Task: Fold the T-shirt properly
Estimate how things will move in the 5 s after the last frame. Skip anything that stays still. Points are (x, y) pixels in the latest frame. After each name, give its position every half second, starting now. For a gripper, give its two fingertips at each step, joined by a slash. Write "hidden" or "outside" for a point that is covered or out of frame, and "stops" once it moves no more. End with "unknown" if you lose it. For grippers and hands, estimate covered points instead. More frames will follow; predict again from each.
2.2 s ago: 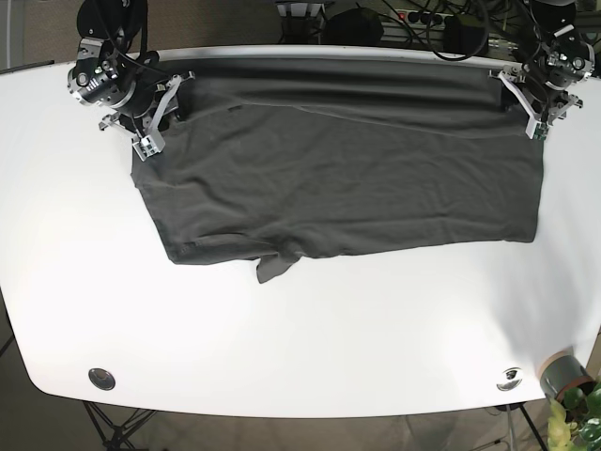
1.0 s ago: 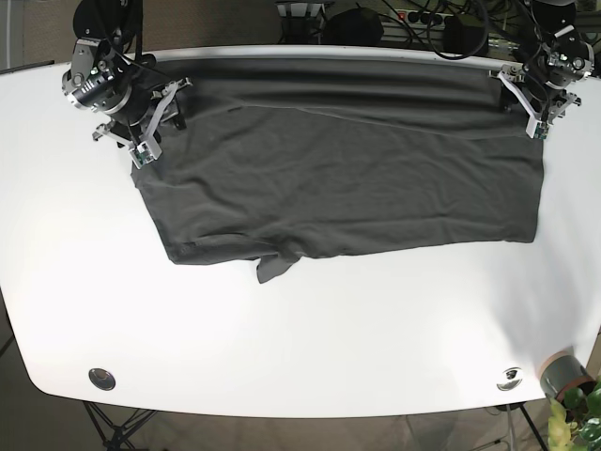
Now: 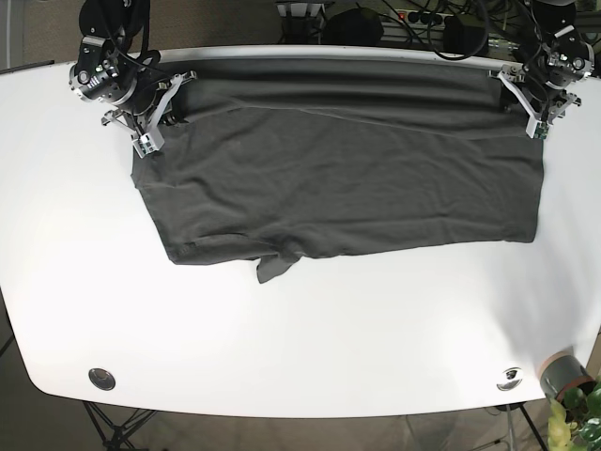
robot's right gripper: (177, 120)/(175, 121) (172, 135)/(170, 136) (182, 125)/(161, 135) (189, 112)/(162, 123) (184, 119)/(179, 121) (178, 121)/(176, 122) (178, 130)/(175, 130) (176, 153)/(173, 154) (192, 122)/(163, 134) (188, 116)/(172, 122) (179, 122)/(177, 123)

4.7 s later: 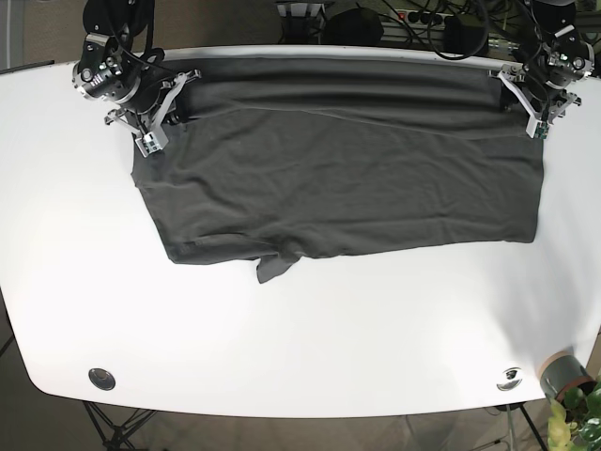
robot's left gripper: (527, 115)/(504, 109) (527, 116)/(504, 109) (527, 115)/(504, 109) (556, 117)/(534, 116) (567, 126)/(545, 126) (575, 153)/(552, 154) (565, 158)/(542, 158) (566, 158)/(543, 158) (558, 222)/(535, 221) (536, 238)/(512, 241) (551, 241)/(520, 245)
robot's right gripper: (181, 120)/(179, 121) (180, 129)/(177, 130) (178, 150)/(176, 151) (180, 153)/(178, 154) (194, 157)/(158, 172) (181, 211)/(144, 224) (188, 262)/(156, 269) (197, 258)/(168, 261) (186, 256)/(182, 256) stops

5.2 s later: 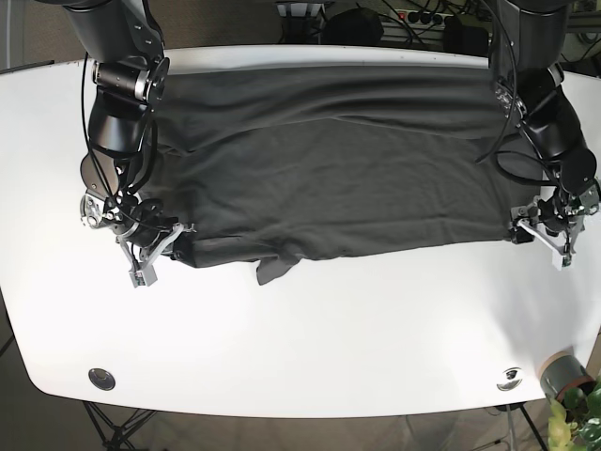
dark grey T-shirt: (337, 161) (337, 161) (336, 162) (332, 161) (327, 158) (323, 152) (321, 135) (323, 131) stops
robot's left gripper: (545, 232)/(514, 237) (526, 237)/(507, 239) (512, 241)/(510, 241) (521, 245)/(519, 245) (525, 237)/(524, 237) (536, 212)/(534, 212) (537, 163)/(535, 163) (539, 153)/(516, 148) (540, 173)/(515, 166) (531, 158)/(507, 152) (525, 158)/(502, 153)
robot's right gripper: (186, 252)/(183, 253) (186, 253)/(183, 253) (185, 253)/(182, 253) (166, 262)/(164, 263) (143, 252)/(141, 252) (132, 210)/(130, 211) (136, 169)/(134, 169) (153, 149)/(123, 157) (184, 191)/(144, 205) (214, 195)/(179, 207) (209, 201)/(206, 203)

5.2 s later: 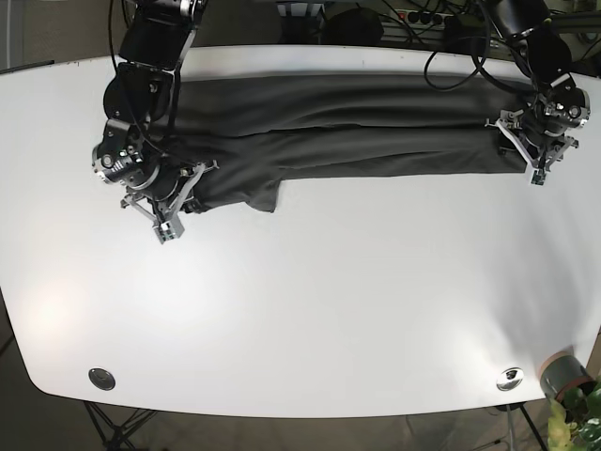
dark grey T-shirt: (327, 130) (324, 133) (322, 133) (322, 133) (322, 133) (319, 153) (316, 173) (314, 194) stops
robot's left gripper: (524, 159)/(501, 153) (514, 164)/(492, 158) (514, 165)/(491, 159) (521, 172)/(498, 165) (519, 176)/(494, 168) (507, 144)/(484, 136) (507, 171)/(484, 165) (501, 191)/(479, 186) (529, 200)/(502, 197) (532, 200)/(499, 201) (521, 188)/(491, 192)
robot's right gripper: (199, 203)/(196, 204) (156, 180)/(153, 181) (153, 137)/(149, 138) (171, 127)/(136, 133) (194, 149)/(158, 161) (202, 122)/(168, 134) (201, 158)/(170, 166) (183, 189)/(153, 195) stops

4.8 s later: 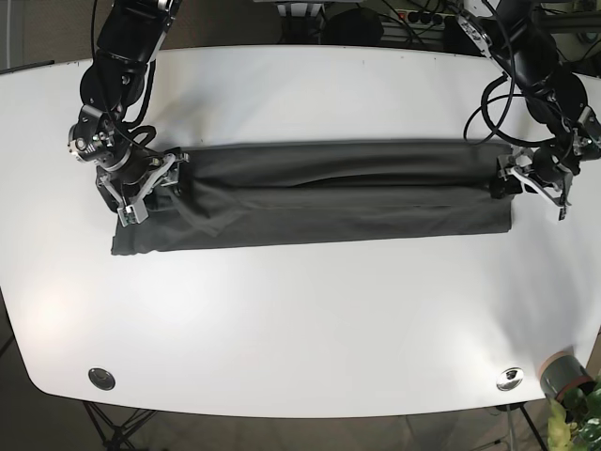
dark grey T-shirt: (311, 194) (311, 194) (310, 194) (309, 195) (287, 197) (263, 198) (256, 199) stops
robot's left gripper: (527, 192)/(496, 195) (517, 192)/(489, 198) (485, 195)/(480, 196) (497, 203)/(494, 203) (407, 211)/(404, 209) (336, 217)/(332, 216) (325, 232)/(314, 227) (301, 239)/(269, 225) (365, 249)/(333, 236) (381, 212)/(374, 209) (370, 197)/(369, 197)
robot's right gripper: (184, 190)/(153, 195) (184, 190)/(153, 195) (184, 190)/(154, 195) (185, 190)/(154, 195) (185, 191)/(155, 196) (191, 194)/(160, 198) (191, 194)/(161, 198) (191, 194)/(161, 198) (192, 196)/(160, 201) (129, 231)/(101, 227) (114, 226)/(92, 211)

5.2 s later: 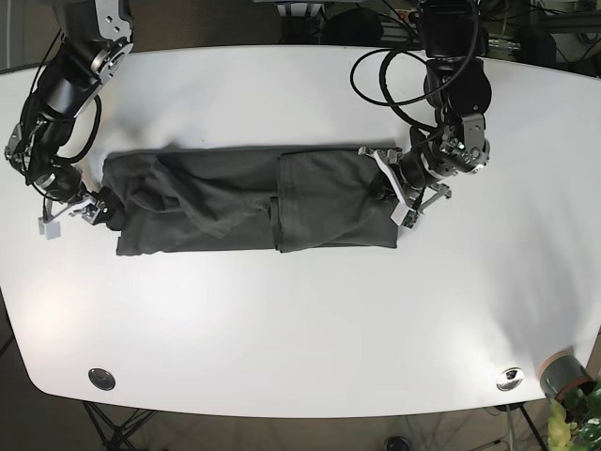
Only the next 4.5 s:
dark grey T-shirt: (254, 199) (250, 201) (245, 203) (244, 206) (250, 210) (260, 208) (266, 206) stops
robot's left gripper: (375, 198)/(375, 198) (380, 213)/(379, 213) (374, 202)/(373, 202) (349, 199)/(348, 199) (313, 190)/(312, 189) (308, 188)/(308, 188) (309, 188)/(308, 187) (324, 197)/(324, 197) (407, 205)/(407, 204) (432, 188)/(432, 188)
robot's right gripper: (123, 225)/(102, 210) (158, 222)/(134, 212) (148, 212)/(145, 211) (138, 231)/(134, 231) (211, 228)/(205, 229) (279, 236)/(274, 239) (286, 231)/(269, 241) (302, 220)/(268, 243) (305, 218)/(270, 241) (336, 245)/(304, 264)

